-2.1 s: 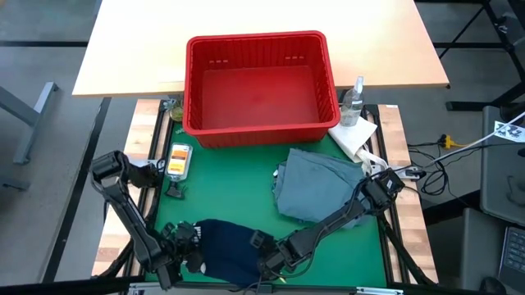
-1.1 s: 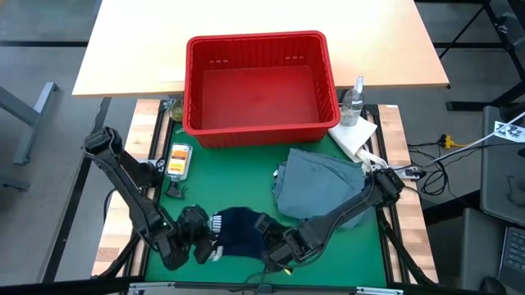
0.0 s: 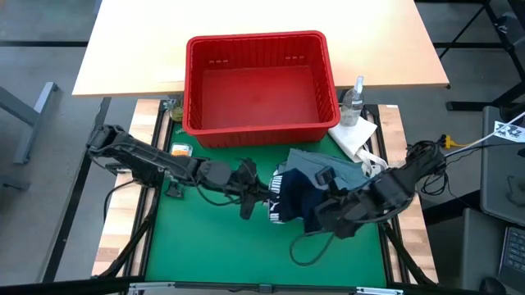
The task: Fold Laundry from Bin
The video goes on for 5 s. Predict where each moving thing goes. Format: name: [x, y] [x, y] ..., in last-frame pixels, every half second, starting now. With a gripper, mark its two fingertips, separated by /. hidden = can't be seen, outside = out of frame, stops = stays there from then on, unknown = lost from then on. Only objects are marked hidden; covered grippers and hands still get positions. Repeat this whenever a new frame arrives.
navy Puma boxer shorts: [299, 198] [322, 188] [325, 186] stops
left gripper: [282, 196]/[282, 199] [298, 183]/[298, 186] [297, 179]/[297, 182] [294, 176]/[294, 180] [292, 176]/[290, 183] [285, 171]/[283, 182] [278, 169]/[275, 180] [280, 175]/[278, 184] [286, 187]/[285, 194] [291, 197]/[290, 202] [289, 197]/[288, 201]
right gripper: [312, 205]/[313, 208] [343, 194]/[344, 197] [352, 190]/[352, 193] [354, 190]/[355, 194] [354, 189]/[356, 196] [357, 189]/[361, 200] [361, 190]/[365, 202] [360, 190]/[363, 201] [344, 194]/[347, 202] [333, 197]/[336, 203] [338, 199]/[341, 205]

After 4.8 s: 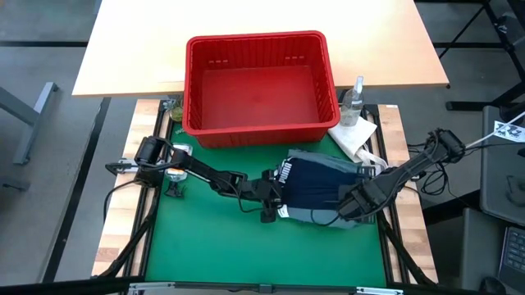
left gripper: [290, 197]/[289, 201] [289, 197]/[288, 202] [291, 187]/[290, 191] [294, 171]/[293, 175] [294, 172]/[293, 176] [294, 168]/[293, 172] [293, 165]/[292, 169] [288, 183]/[287, 187] [285, 197]/[284, 201] stops
right gripper: [338, 197]/[341, 204] [337, 202]/[340, 207] [331, 199]/[333, 205] [326, 208]/[330, 211] [326, 206]/[330, 210] [326, 208]/[330, 212] [327, 212]/[331, 215] [333, 211]/[337, 214] [339, 211]/[343, 214] [340, 213]/[344, 216] [342, 215]/[346, 218]

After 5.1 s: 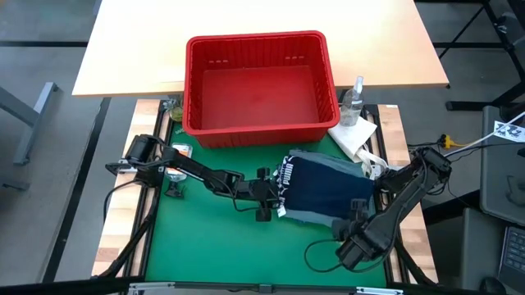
navy Puma boxer shorts: [324, 187] [324, 187] [324, 187] [324, 187] [322, 188] [311, 188] [302, 188] stops
folded grey-blue garment: [326, 189] [326, 189] [326, 189] [325, 189] [323, 190] [314, 191] [306, 192] stops
left gripper: [284, 198]/[283, 202] [281, 195]/[281, 199] [275, 173]/[273, 187] [271, 171]/[271, 185] [268, 164]/[270, 177] [260, 165]/[262, 175] [247, 176]/[248, 185] [244, 197]/[242, 205] [250, 210]/[248, 217] [254, 213]/[252, 219] [255, 214]/[252, 220]
right gripper: [342, 216]/[346, 219] [341, 217]/[345, 220] [353, 205]/[356, 209] [354, 200]/[357, 204] [348, 200]/[351, 204] [332, 210]/[335, 214] [326, 220]/[328, 224] [328, 224]/[331, 229] [330, 201]/[332, 207] [337, 170]/[337, 176] [334, 164]/[334, 170]

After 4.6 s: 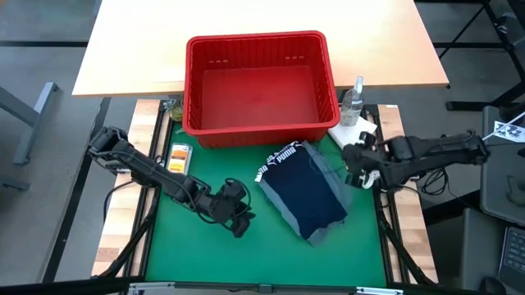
navy Puma boxer shorts: [301, 188] [301, 188] [301, 188] [288, 195] [276, 202] [269, 205] [261, 208] [260, 208] stops
folded grey-blue garment: [305, 193] [305, 193] [305, 193] [294, 200] [283, 207] [276, 211] [269, 215] [267, 215] [267, 214] stops
left gripper: [255, 213]/[253, 219] [254, 215]/[252, 220] [254, 216]/[251, 222] [253, 218]/[251, 223] [253, 218]/[250, 224] [251, 215]/[248, 222] [249, 212]/[246, 221] [249, 211]/[246, 220] [249, 211]/[246, 220] [246, 207]/[244, 217] [236, 203]/[233, 214]
right gripper: [339, 164]/[339, 170] [333, 164]/[333, 170] [327, 164]/[327, 170] [317, 176]/[317, 182] [308, 188]/[309, 197] [303, 197]/[305, 211] [298, 206]/[300, 225] [294, 209]/[296, 225] [291, 211]/[293, 222] [288, 215]/[290, 221] [287, 217]/[287, 221]

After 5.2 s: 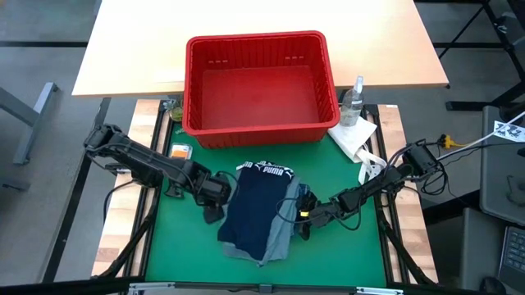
left gripper: [230, 202]/[227, 214] [234, 202]/[231, 213] [239, 202]/[235, 213] [241, 203]/[238, 214] [244, 205]/[240, 215] [247, 208]/[243, 216] [250, 210]/[247, 216] [253, 213]/[251, 217] [251, 212]/[249, 216] [249, 211]/[247, 215] [245, 207]/[243, 211]
right gripper: [286, 217]/[287, 221] [286, 217]/[287, 221] [286, 217]/[287, 221] [286, 217]/[287, 221] [286, 217]/[287, 221] [286, 217]/[287, 221] [285, 216]/[286, 220] [285, 215]/[285, 219] [281, 215]/[281, 219] [276, 215]/[277, 219] [272, 213]/[273, 217]

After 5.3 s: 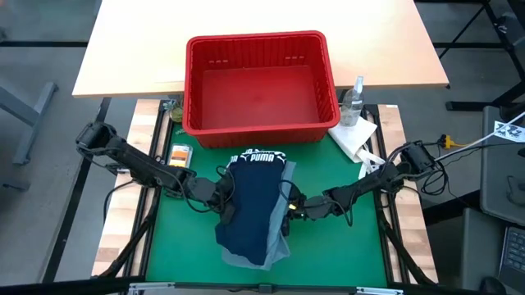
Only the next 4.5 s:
left gripper: [241, 202]/[240, 206] [242, 198]/[240, 202] [249, 202]/[247, 206] [248, 205]/[246, 210] [253, 209]/[251, 214] [257, 208]/[254, 214] [247, 199]/[244, 206] [246, 202]/[244, 209] [253, 209]/[251, 215] [260, 211]/[257, 217]

